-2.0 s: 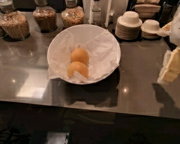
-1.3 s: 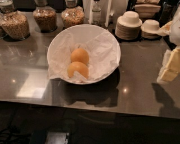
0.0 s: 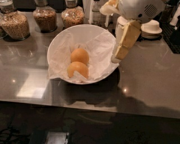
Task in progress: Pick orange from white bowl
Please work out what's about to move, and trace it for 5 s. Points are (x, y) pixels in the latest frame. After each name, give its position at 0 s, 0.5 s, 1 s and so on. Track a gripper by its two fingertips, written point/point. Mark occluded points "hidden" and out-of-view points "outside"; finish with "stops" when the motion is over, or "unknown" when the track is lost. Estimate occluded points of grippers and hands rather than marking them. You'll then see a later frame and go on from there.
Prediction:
robot gripper: (114, 60)/(102, 11) (104, 69)/(91, 16) (91, 73)/(80, 24) (85, 70)/(78, 25) (74, 67)/(77, 25) (65, 64)/(78, 24) (63, 62)/(79, 24) (61, 62)/(82, 28) (61, 64)/(84, 35) (60, 61)/(87, 37) (61, 60)/(90, 39)

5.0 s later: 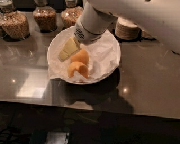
robot gripper: (61, 60)/(90, 39) (65, 56)/(99, 43) (66, 56)/(100, 44) (67, 55)/(102, 46) (66, 57)/(101, 48) (65, 58)/(99, 50) (69, 58)/(96, 52) (68, 61)/(96, 55) (67, 62)/(96, 57) (66, 62)/(94, 56) (67, 64)/(92, 56)

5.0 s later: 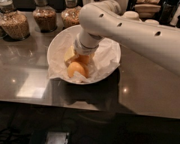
orange: (80, 57) (81, 57) (82, 57) (85, 56) (91, 50) (105, 42) (104, 41) (110, 38) (119, 35) (125, 32) (122, 32)
robot gripper: (67, 64)/(92, 56) (67, 65)/(92, 57) (70, 64)/(93, 58) (75, 61)/(95, 56) (80, 55)/(100, 48) (92, 46)/(113, 39) (91, 45)/(112, 38) (98, 42)/(113, 33) (109, 41)/(122, 30) (116, 39)/(127, 27) (116, 42)/(125, 26)

